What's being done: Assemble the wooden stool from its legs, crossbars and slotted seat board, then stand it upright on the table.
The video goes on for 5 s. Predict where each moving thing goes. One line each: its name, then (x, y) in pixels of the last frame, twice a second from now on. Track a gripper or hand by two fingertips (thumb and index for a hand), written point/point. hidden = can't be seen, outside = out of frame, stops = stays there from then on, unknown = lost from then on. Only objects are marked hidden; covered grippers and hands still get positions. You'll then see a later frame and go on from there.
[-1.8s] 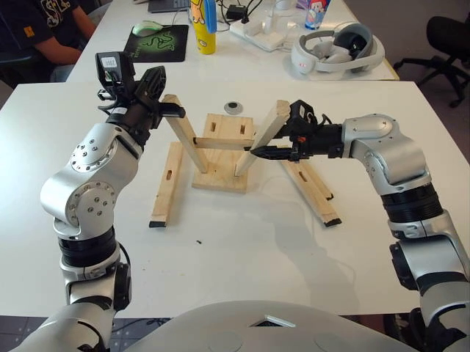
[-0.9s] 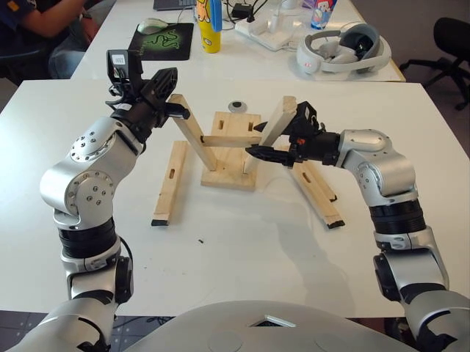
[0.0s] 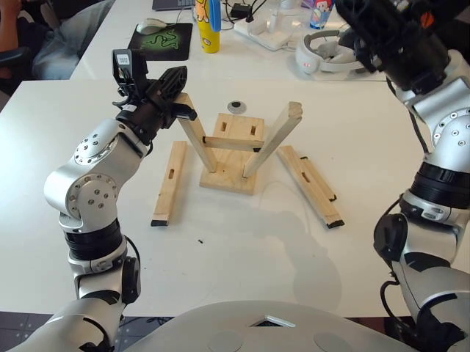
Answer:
wooden stool seat with two legs: (234, 148) (234, 148) (234, 148) (232, 149) (232, 149) (233, 149) (231, 148) (231, 148) (250, 151) (252, 151) (272, 165)
slotted wooden leg: (310, 186) (310, 186) (310, 186) (310, 186) (310, 186) (310, 186) (310, 186) (310, 186) (310, 186) (310, 186) (319, 193)
wooden crossbar with black ends: (318, 179) (318, 179) (318, 179) (318, 179) (318, 179) (318, 179) (318, 179) hidden hidden hidden (344, 184)
left gripper: (181, 67)/(187, 67) (182, 66)/(187, 66) (181, 69)/(186, 69) (181, 69)/(186, 69) (181, 69)/(186, 69) (180, 67)/(185, 67) (109, 71)/(114, 70) (178, 131)/(182, 133) (187, 129)/(191, 130) (183, 150)/(188, 151) (229, 162)/(232, 164)
right gripper: (323, 0)/(328, 0) (268, 0)/(272, 0) (260, 53)/(264, 50) (270, 34)/(274, 31) (302, 0)/(307, 0) (314, 0)/(319, 0) (353, 67)/(358, 65) (291, 148)/(296, 146) (302, 143)/(309, 139) (305, 136)/(312, 132) (271, 130)/(275, 128)
hand on the left: outside outside outside outside outside outside outside outside (54, 7)/(60, 15) (65, 41)/(72, 51) (55, 56)/(60, 65)
hand on the right: outside outside outside outside outside outside outside outside (28, 1)/(26, 5) (37, 2)/(35, 7) (36, 3)/(32, 10)

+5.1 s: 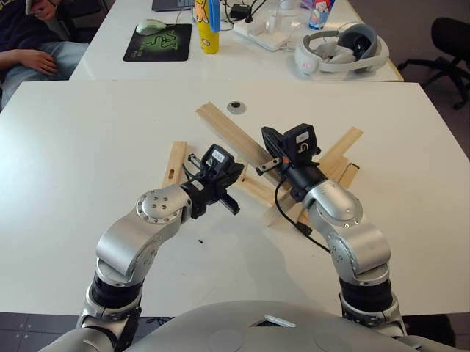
wooden stool seat with two legs: (278, 169) (278, 169) (278, 169) (279, 169) (301, 175) (286, 180) (286, 180) (268, 166) stops
slotted wooden leg: (322, 194) (322, 194) (322, 194) (322, 194) hidden (322, 193) (322, 192) (313, 181) stops
left gripper: (240, 164)/(244, 166) (224, 159)/(228, 161) (219, 155)/(222, 158) (216, 155)/(220, 157) (206, 128)/(211, 130) (183, 0)/(192, 0) (177, 35)/(184, 35) (179, 53)/(185, 54) (173, 67)/(178, 68) (154, 108)/(158, 109) (146, 141)/(151, 142)
right gripper: (262, 129)/(266, 127) (338, 7)/(343, 4) (293, 109)/(295, 105) (301, 173)/(303, 170) (318, 205)/(320, 202) (305, 199)/(306, 196) (316, 209)/(318, 206) (300, 178)/(302, 176) (296, 135)/(299, 132) (345, 124)/(352, 122) (350, 163)/(365, 162)
hand on the left: (51, 57)/(57, 67) (44, 61)/(50, 70) (44, 61)/(50, 70) (40, 69)/(46, 76) (41, 75)/(47, 80) (38, 76)/(43, 82) (43, 74)/(49, 81) (53, 73)/(61, 79) (63, 67)/(72, 73) outside outside

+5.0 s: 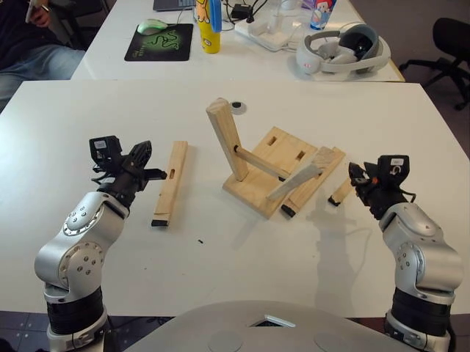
wooden crossbar with black ends: (347, 186) (347, 186) (345, 184) (348, 177) (356, 174) hidden (244, 15) (240, 21) (226, 34) (208, 40) (167, 87)
left gripper: (146, 141)/(151, 142) (152, 135)/(157, 136) (157, 131)/(161, 132) (159, 128)/(163, 129) (158, 113)/(162, 113) (182, 65)/(187, 64) (228, 11)/(235, 10) (206, 2)/(217, 2) (190, 0)/(206, 0) (168, 4)/(183, 4) (140, 60)/(151, 59)
right gripper: (350, 163)/(365, 162) (336, 184)/(353, 184) (328, 192)/(345, 193) (337, 185)/(353, 186) (355, 110)/(372, 110) (321, 11)/(342, 4) (238, 32)/(257, 13) (236, 40)/(254, 21) (227, 55)/(244, 36) (234, 44)/(254, 23) (327, 49)/(349, 43)
hand on the right: (35, 9)/(31, 18) (28, 7)/(24, 17) (23, 5)/(20, 17) (22, 4)/(20, 15) (23, 2)/(20, 12) outside outside outside outside outside outside

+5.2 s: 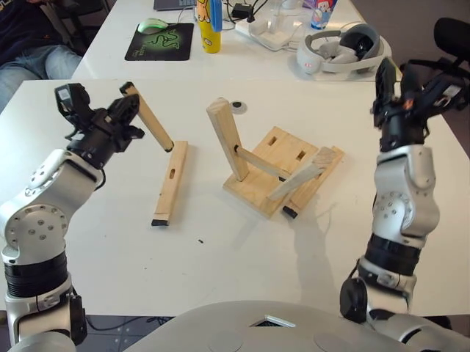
slotted wooden leg: (170, 183) (170, 183) (170, 183) (170, 183) (170, 184) (170, 185) (167, 183) (163, 179) (159, 175) stops
wooden crossbar with black ends: (148, 117) (148, 141) (152, 146) (157, 152) (161, 158) (165, 164) (163, 162) (160, 158) (157, 155) (149, 152) (147, 151)
left gripper: (129, 96)/(138, 95) (131, 122)/(140, 122) (137, 130)/(146, 130) (142, 138)/(151, 138) (148, 142)/(156, 145) (154, 145)/(162, 153) (148, 149)/(157, 156) (139, 154)/(148, 158) (130, 158)/(140, 161) (96, 61)/(112, 65) (125, 59)/(132, 59)
right gripper: (386, 57)/(408, 63) (338, 122)/(347, 122) (326, 116)/(335, 116) (315, 111)/(323, 110) (313, 108)/(321, 108) (312, 106)/(320, 105) (313, 107)/(321, 106) (314, 108)/(322, 108) stops
hand on the right: outside outside outside (53, 24)/(48, 36) (59, 18)/(54, 30) (67, 10)/(62, 22) (67, 8)/(62, 20) (66, 7)/(60, 19) stops

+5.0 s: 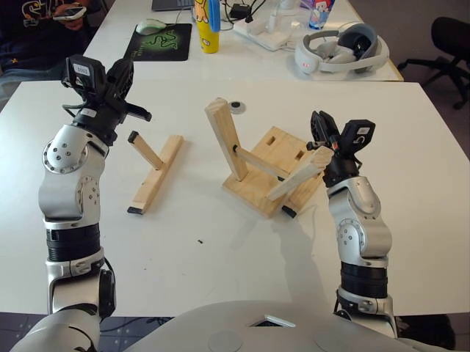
slotted wooden leg: (156, 175) (156, 175) (157, 174) (157, 174) (157, 174) (158, 173) (158, 173) (159, 166) (177, 44) (181, 24) (169, 6)
wooden crossbar with black ends: (147, 151) (145, 150) (145, 150) (145, 150) (146, 150) (146, 150) (147, 150) (146, 142) (142, 9) hidden hidden
left gripper: (125, 59)/(132, 59) (111, 18)/(117, 18) (90, 32)/(97, 32) (68, 47)/(77, 47) (85, 90)/(97, 91) (113, 139)/(128, 143) (140, 189)/(159, 195) (140, 183)/(157, 187) (149, 87)/(175, 89) (163, 40)/(193, 41) (165, 1)/(198, 2)
right gripper: (314, 111)/(321, 111) (313, 111)/(320, 111) (317, 112)/(324, 112) (320, 112)/(328, 112) (321, 110)/(328, 110) (321, 107)/(328, 107) (321, 105)/(328, 104) (325, 96)/(333, 96) (344, 36)/(352, 33) (330, 16)/(337, 15) (307, 45)/(314, 44)

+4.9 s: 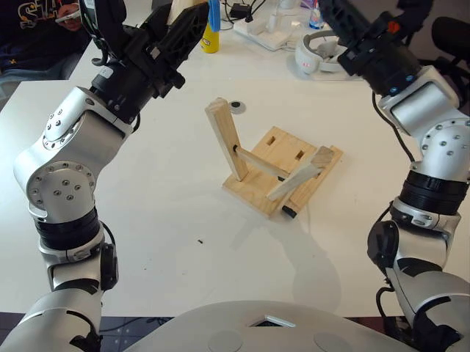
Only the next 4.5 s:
wooden stool seat with two legs: (268, 164) (268, 164) (266, 165) (243, 175) (201, 194) (201, 194) (201, 194) (201, 194) (205, 187) (221, 160)
slotted wooden leg: (184, 7) (140, 2) hidden hidden hidden hidden hidden hidden hidden hidden
slotted wooden leg: (313, 182) (313, 182) (313, 182) (317, 185) (324, 192) stops
left gripper: (174, 1)/(208, 3) (142, 0)/(173, 0) (133, 0)/(163, 0) (128, 0)/(158, 0) (118, 0)/(148, 0) (110, 0)/(140, 0) (103, 0)/(133, 0) (105, 0)/(136, 0) (106, 0)/(136, 0) (100, 0)/(130, 0)
right gripper: (319, 0)/(326, 0) (300, 135)/(304, 131) (315, 137)/(319, 135) (290, 172)/(292, 168) (262, 230)/(261, 221) (259, 222)/(256, 203) (256, 216)/(252, 188) (250, 221)/(250, 186) (251, 218)/(254, 185) (256, 202)/(270, 175)

